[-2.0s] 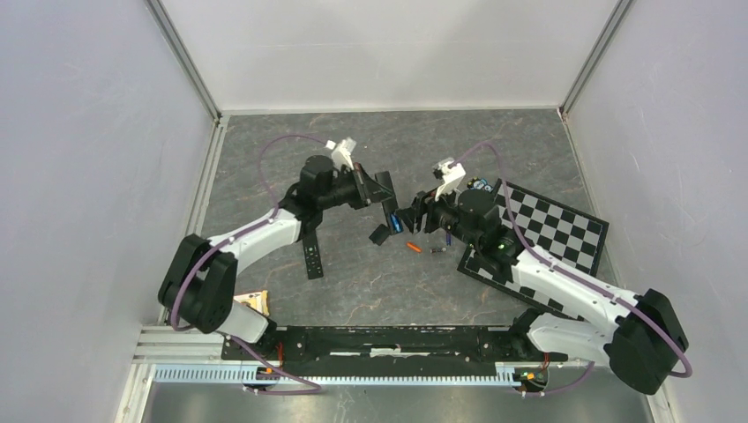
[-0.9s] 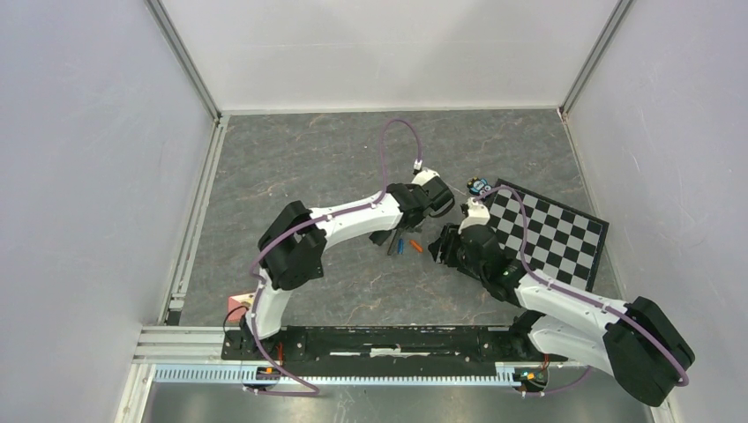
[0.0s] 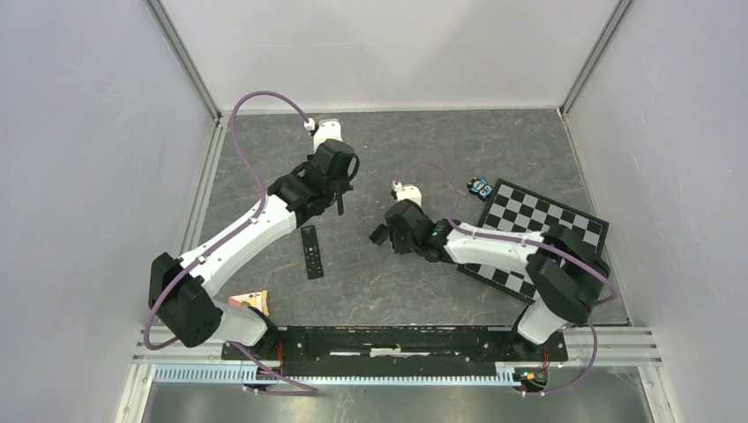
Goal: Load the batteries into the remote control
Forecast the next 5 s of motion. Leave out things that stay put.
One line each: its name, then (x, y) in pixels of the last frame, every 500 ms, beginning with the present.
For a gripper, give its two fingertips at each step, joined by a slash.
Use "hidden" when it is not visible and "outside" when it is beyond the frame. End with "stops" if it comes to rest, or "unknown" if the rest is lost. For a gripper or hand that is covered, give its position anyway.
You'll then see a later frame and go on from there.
black remote control with open battery compartment: (340, 193) (340, 196) (340, 199) (349, 200) (373, 197) (383, 195) (383, 191) (383, 187) (382, 184) stops
robot's left gripper: (339, 175)/(339, 175) (336, 180)/(337, 180) (337, 181)/(338, 180) (349, 200)/(349, 200) (378, 192)/(378, 191) (389, 185)/(389, 185) (389, 182)/(389, 182) (389, 177)/(389, 177) (388, 176)/(388, 175) (387, 172)/(387, 172) (384, 169)/(384, 169)
robot's right gripper: (392, 241)/(403, 239) (396, 248)/(403, 246) (401, 242)/(401, 242) (409, 232)/(409, 232) (399, 212)/(399, 212) (391, 206)/(391, 206) (392, 208)/(392, 208) (390, 207)/(393, 205) (387, 205)/(396, 200) (388, 197)/(409, 189) (389, 197)/(410, 203)

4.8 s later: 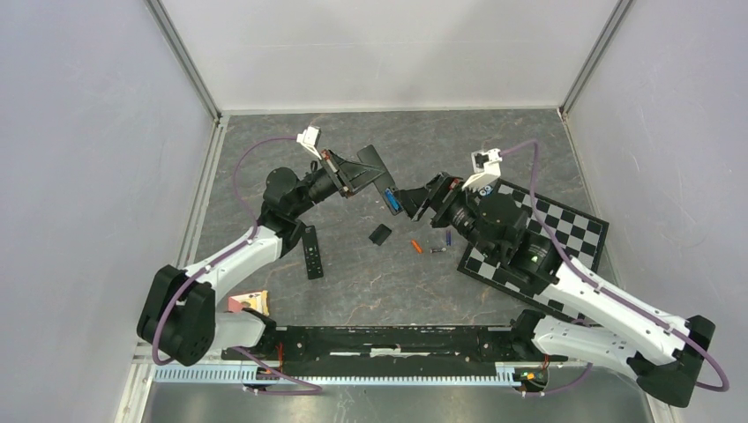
robot's right gripper: (396, 191)/(420, 193) (378, 190)/(395, 200) (381, 189)/(390, 197) (380, 191)/(385, 197) (380, 191)/(385, 197) (382, 192)/(387, 198) (384, 192)/(387, 197) (384, 190)/(389, 197) (395, 188)/(404, 194) stops

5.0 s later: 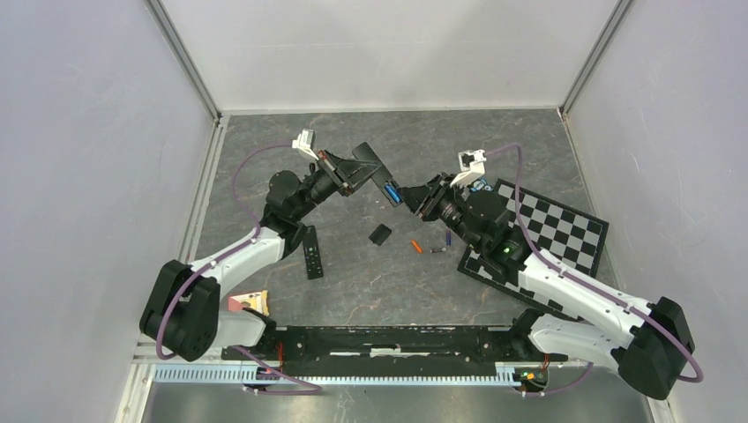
black remote control with open battery compartment: (379, 175) (376, 175) (376, 178) (377, 193) (369, 204) (363, 206) stops
blue battery: (392, 194) (389, 194) (388, 197) (385, 214) (378, 223) (372, 225) stops
orange battery: (416, 245) (416, 245) (416, 245) (416, 245) (416, 245) hidden hidden hidden (406, 224) (398, 222) (389, 220)
robot's left gripper: (380, 163)/(380, 163) (377, 162)/(377, 162) (376, 165)/(377, 165) (379, 183)/(379, 183) (373, 196)/(373, 196) (363, 194)/(363, 194) (361, 195)/(361, 195) (360, 194)/(360, 194) (356, 193)/(356, 192) (361, 192)/(362, 192) (364, 188)/(365, 187)
robot's right gripper: (398, 190)/(402, 190) (393, 191)/(397, 191) (393, 193)/(402, 192) (400, 191)/(419, 189) (418, 205)/(434, 202) (414, 247)/(427, 240) (414, 249)/(420, 245) (418, 246)/(418, 246) (410, 230)/(410, 230) (393, 228)/(393, 228) (387, 214)/(387, 214)

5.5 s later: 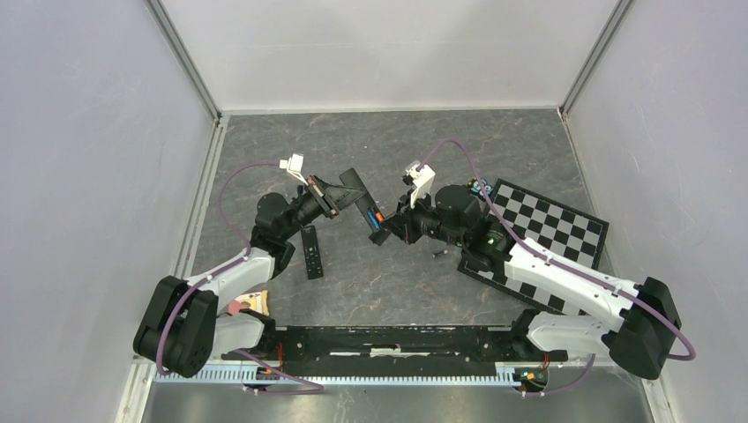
black remote control with open battery compartment: (363, 200) (363, 200) (364, 201) (365, 201) (365, 197) (365, 193) (364, 191) (363, 190) (363, 190) (363, 188) (363, 184)
blue battery: (372, 219) (372, 219) (373, 219) (373, 217) (373, 213) (374, 209) (374, 205) (374, 204) (373, 204) stops
orange battery: (380, 217) (379, 217) (378, 216) (379, 215) (380, 211) (381, 207) (381, 204) (380, 203) (379, 201) stops
robot's left gripper: (364, 189)/(364, 189) (365, 189)/(365, 189) (366, 192)/(366, 192) (366, 191)/(366, 191) (366, 189)/(366, 189) (365, 183)/(365, 183) (361, 179)/(361, 178) (364, 179)/(363, 179) stops
robot's right gripper: (383, 221)/(383, 221) (382, 220)/(382, 220) (380, 222)/(382, 220) (373, 223)/(388, 213) (381, 215)/(403, 208) (388, 207)/(402, 208) (388, 202)/(396, 204) stops

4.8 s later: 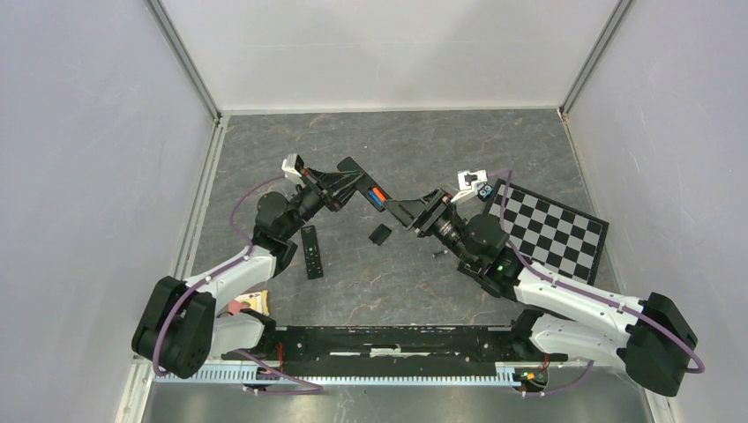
black remote control with open battery compartment: (363, 185) (363, 183) (366, 187) (373, 196) (372, 202) (365, 203) (347, 205) (329, 208) (327, 209) (336, 210) (346, 211)
blue battery: (375, 199) (375, 199) (376, 202) (381, 218) (379, 226) (372, 226) (356, 226) (340, 226) (339, 228) (348, 227) (358, 226)
orange battery: (379, 195) (379, 195) (381, 199) (387, 218) (385, 225) (377, 224) (361, 223) (344, 222) (342, 224) (351, 224) (361, 223)
robot's left gripper: (365, 173)/(365, 173) (365, 173)/(365, 173) (367, 176)/(367, 175) (376, 185)/(376, 185) (379, 192)/(379, 192) (374, 194)/(374, 194) (332, 194)/(333, 194) (326, 198)/(326, 198) (326, 200)/(326, 199) (331, 203)/(331, 203) (356, 210)/(356, 210)
robot's right gripper: (385, 201)/(394, 204) (385, 202)/(393, 205) (385, 203)/(389, 207) (385, 207)/(400, 207) (383, 222)/(389, 216) (380, 226)/(393, 214) (385, 215)/(394, 209) (382, 224)/(390, 217) (385, 227)/(389, 224) (402, 219)/(402, 219) (425, 221)/(425, 221)

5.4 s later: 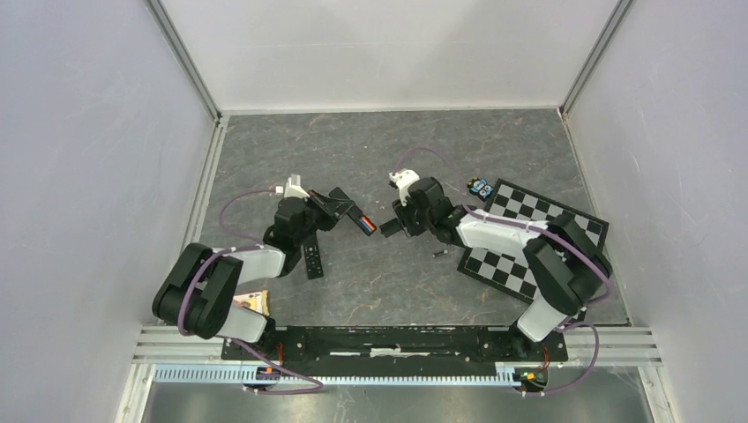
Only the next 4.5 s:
black remote control with open battery compartment: (353, 211) (338, 210) (332, 211) (330, 210) (330, 211) (328, 213) (328, 213) (324, 211) stops
blue battery: (365, 226) (351, 224) (345, 224) (344, 224) (344, 224) (342, 226) (342, 226) (338, 225) stops
orange battery: (368, 223) (354, 222) (349, 222) (346, 222) (346, 222) (345, 223) (345, 224) (341, 222) stops
robot's left gripper: (351, 202)/(351, 202) (335, 201)/(335, 201) (330, 203)/(330, 202) (328, 202)/(328, 202) (328, 203)/(328, 203) (326, 204)/(326, 203) (326, 204)/(326, 204) (321, 202)/(321, 202) stops
robot's right gripper: (402, 224)/(409, 219) (392, 231)/(394, 219) (388, 228)/(390, 215) (403, 208)/(411, 201) (417, 221)/(419, 220) (418, 210)/(418, 210) (405, 224)/(405, 224) (395, 232)/(401, 228) (379, 230)/(384, 222) (384, 230)/(384, 230)

